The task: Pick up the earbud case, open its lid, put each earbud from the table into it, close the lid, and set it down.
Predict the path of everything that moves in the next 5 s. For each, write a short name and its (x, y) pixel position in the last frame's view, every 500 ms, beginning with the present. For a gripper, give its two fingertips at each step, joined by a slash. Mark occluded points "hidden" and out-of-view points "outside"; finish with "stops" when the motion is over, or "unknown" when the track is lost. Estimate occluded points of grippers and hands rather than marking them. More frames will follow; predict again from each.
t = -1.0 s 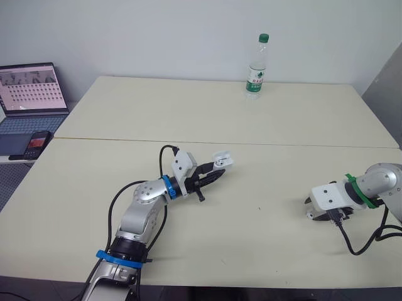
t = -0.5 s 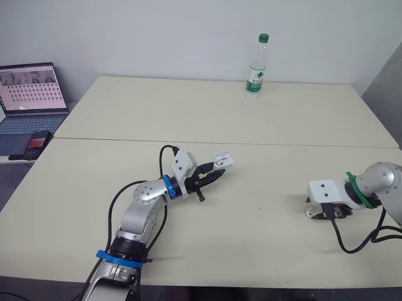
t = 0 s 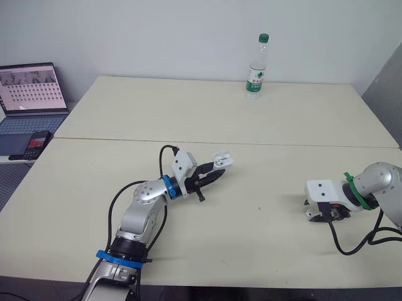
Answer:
white earbud case: (223, 161) (222, 160) (222, 160) (221, 162) (221, 162) (222, 161) (223, 161) (224, 161) (225, 162) (227, 163) (236, 155)
white earbud: (312, 214) (312, 214) (312, 214) (310, 214) (309, 215) (308, 214) (308, 214) (308, 213) (315, 216) (321, 219) (292, 187)
white earbud: (219, 163) (219, 163) (218, 163) (217, 164) (217, 164) (218, 164) (219, 163) (220, 164) (221, 164) (223, 165) (232, 158)
left gripper: (220, 162)/(225, 170) (219, 162)/(225, 170) (219, 162)/(225, 170) (218, 163)/(224, 171) (218, 164)/(224, 171) (219, 163)/(225, 171) (220, 162)/(225, 170) (220, 162)/(226, 170) (222, 163)/(228, 171) (224, 164)/(229, 172) (233, 157)/(239, 164)
right gripper: (309, 220)/(305, 204) (309, 220)/(305, 207) (310, 219)/(306, 209) (310, 219)/(307, 209) (311, 220)/(309, 211) (303, 224)/(305, 210) (300, 220)/(304, 209) (303, 216)/(305, 209) (310, 219)/(310, 212) (316, 223)/(315, 215) (286, 191)/(290, 182)

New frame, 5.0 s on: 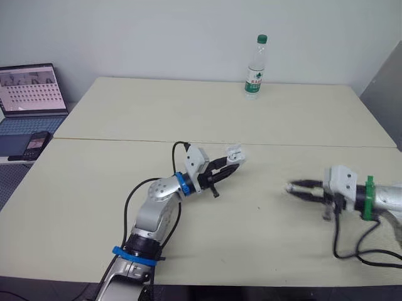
white earbud case: (236, 155) (251, 145) (257, 142) (257, 143) (257, 146) (257, 150) (258, 164) (260, 179) (260, 184) (258, 192) (254, 194)
white earbud: (292, 187) (284, 116) (270, 128) (265, 136) (263, 142) (262, 149) hidden hidden hidden hidden hidden
white earbud: (232, 158) (248, 147) (253, 145) (253, 145) (253, 149) (252, 152) hidden hidden hidden hidden hidden
left gripper: (233, 157)/(239, 164) (248, 147)/(255, 155) (254, 145)/(261, 152) (254, 146)/(262, 154) (253, 150)/(260, 158) (252, 153)/(258, 162) (254, 164)/(259, 175) (256, 175)/(259, 187) (256, 180)/(259, 190) (254, 190)/(258, 197) (241, 173)/(251, 189)
right gripper: (286, 191)/(290, 182) (278, 118)/(285, 113) (264, 130)/(270, 125) (260, 138)/(268, 132) (258, 148)/(270, 136) (256, 158)/(273, 139) (260, 164)/(271, 152) (264, 170)/(269, 164) (272, 176)/(274, 173) (286, 188)/(289, 186) (298, 200)/(300, 197)

